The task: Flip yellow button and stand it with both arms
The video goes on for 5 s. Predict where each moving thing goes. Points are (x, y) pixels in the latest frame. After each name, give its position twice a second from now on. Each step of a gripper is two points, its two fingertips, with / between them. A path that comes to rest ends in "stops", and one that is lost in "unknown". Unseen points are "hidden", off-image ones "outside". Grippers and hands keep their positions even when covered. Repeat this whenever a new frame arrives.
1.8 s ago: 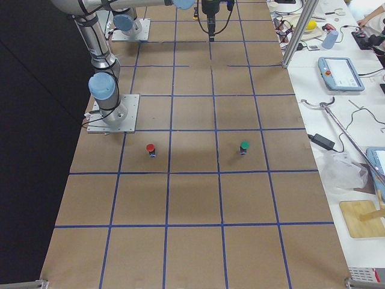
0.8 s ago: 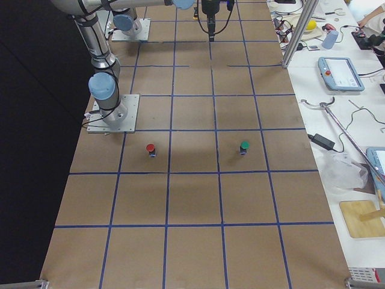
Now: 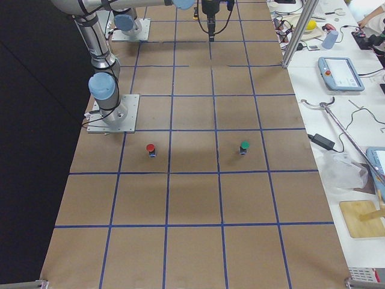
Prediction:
robot's left gripper: outside outside outside outside (198, 1)/(200, 7) (196, 5)/(198, 12) (195, 9)/(196, 14) (195, 8)/(197, 13) (195, 9)/(196, 13) (196, 9)/(197, 12) (202, 8)/(204, 10)

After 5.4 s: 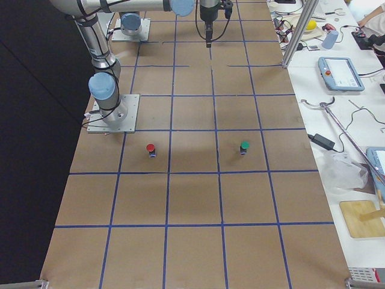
yellow push button: hidden (220, 13) hidden hidden hidden hidden hidden (217, 4) (216, 3) (216, 2) hidden
robot's left gripper: (208, 7)/(211, 7) (214, 6)/(219, 3) outside outside outside outside outside stops
robot's right gripper: (209, 35)/(209, 47) (208, 35)/(208, 47) (208, 34)/(208, 46) (216, 29)/(213, 45) (221, 7)/(212, 27) outside/(217, 17) outside/(219, 13) outside/(217, 13) (224, 2)/(213, 18) outside/(214, 12) outside/(214, 9)

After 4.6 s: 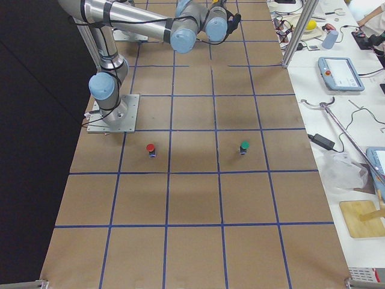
yellow push button: (216, 2) hidden hidden hidden hidden hidden (200, 99) (197, 122) (193, 146) stops
robot's left gripper: outside outside outside outside (213, 5)/outside (213, 3)/(223, 4) outside outside outside outside/(207, 0) outside
robot's right gripper: outside/(214, 11) outside/(215, 8) outside/(215, 6) outside/(213, 5) (214, 18)/(211, 26) (205, 60)/(202, 67) (203, 91)/(203, 97) (202, 124)/(202, 131) (195, 141)/(197, 147) stops

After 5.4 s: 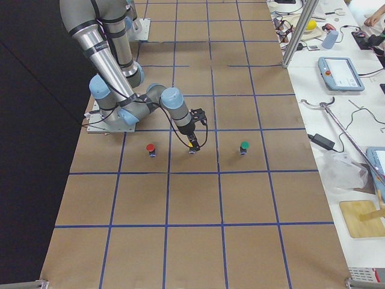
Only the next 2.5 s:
robot's right gripper: (193, 137)/(198, 149) (198, 123)/(204, 138) (208, 88)/(211, 105) (210, 53)/(211, 67) (208, 40)/(206, 52) (208, 39)/(205, 51)

